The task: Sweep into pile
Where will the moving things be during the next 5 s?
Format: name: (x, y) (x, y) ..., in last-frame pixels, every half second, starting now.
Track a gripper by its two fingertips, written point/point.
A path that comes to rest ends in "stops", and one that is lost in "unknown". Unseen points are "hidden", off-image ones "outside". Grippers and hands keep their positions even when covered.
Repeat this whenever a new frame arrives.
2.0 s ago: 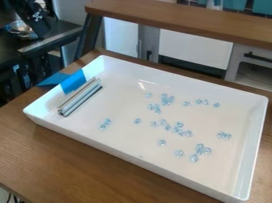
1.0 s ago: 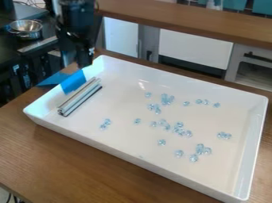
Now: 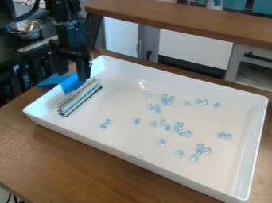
silver metal bar: (80, 97) (80, 97) (81, 97) (83, 99) (102, 106) (124, 113) (146, 121) (176, 130) (188, 137) (157, 111) (126, 86)
light blue crystal beads: (174, 123) (174, 123) (174, 123) (174, 123) (175, 123) (177, 124) (178, 125) (186, 127) (190, 130) stops
black robot gripper: (62, 74)/(83, 81) (62, 85)/(83, 92) (66, 93)/(85, 101) (72, 102)/(84, 108) (91, 110)/(102, 116) (113, 118)/(125, 125) (135, 127)/(148, 133) (165, 135)/(179, 142) (178, 142)/(193, 150) (147, 116)/(161, 122) (117, 89)/(129, 95)

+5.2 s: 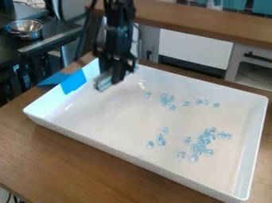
silver metal bar: (114, 75) (134, 94) (148, 98) (167, 104) (178, 108) (183, 118) (182, 135) (171, 116) (140, 84) (115, 98) (113, 124)
light blue crystal beads: (191, 130) (191, 130) (192, 130) (194, 132) (196, 133) (195, 137) (197, 145) (198, 148) stops
black robot gripper: (105, 78)/(116, 84) (123, 99)/(134, 105) (135, 103)/(146, 110) (154, 110)/(165, 117) (165, 113)/(176, 120) (167, 121)/(176, 129) (167, 136)/(175, 145) (158, 118)/(165, 126) (127, 88)/(136, 95) (103, 103)/(114, 109) (102, 130)/(114, 137)

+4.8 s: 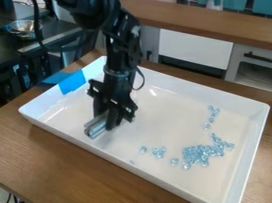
silver metal bar: (110, 117) (120, 131) (136, 140) (170, 146) (197, 152) (174, 114) (151, 76) (161, 89) (171, 102) (182, 111) (193, 116)
light blue crystal beads: (198, 148) (198, 148) (198, 148) (204, 150) (216, 156) (219, 156) (221, 156) stops
black robot gripper: (99, 123)/(110, 130) (109, 138)/(121, 145) (124, 145)/(137, 153) (158, 151)/(173, 159) (185, 160)/(202, 167) (162, 120)/(176, 126) (139, 80)/(150, 86) (149, 93)/(160, 100) (160, 107)/(170, 114) (170, 115)/(180, 123) (181, 120)/(191, 128)

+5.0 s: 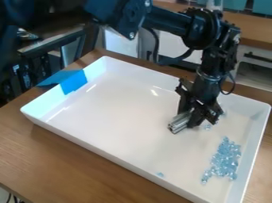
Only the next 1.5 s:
silver metal bar: (193, 116) (202, 131) (203, 134) (179, 90)
black robot gripper: (181, 120)/(191, 128) (187, 135)/(198, 144) (187, 135)/(198, 144) (165, 91)/(176, 98)

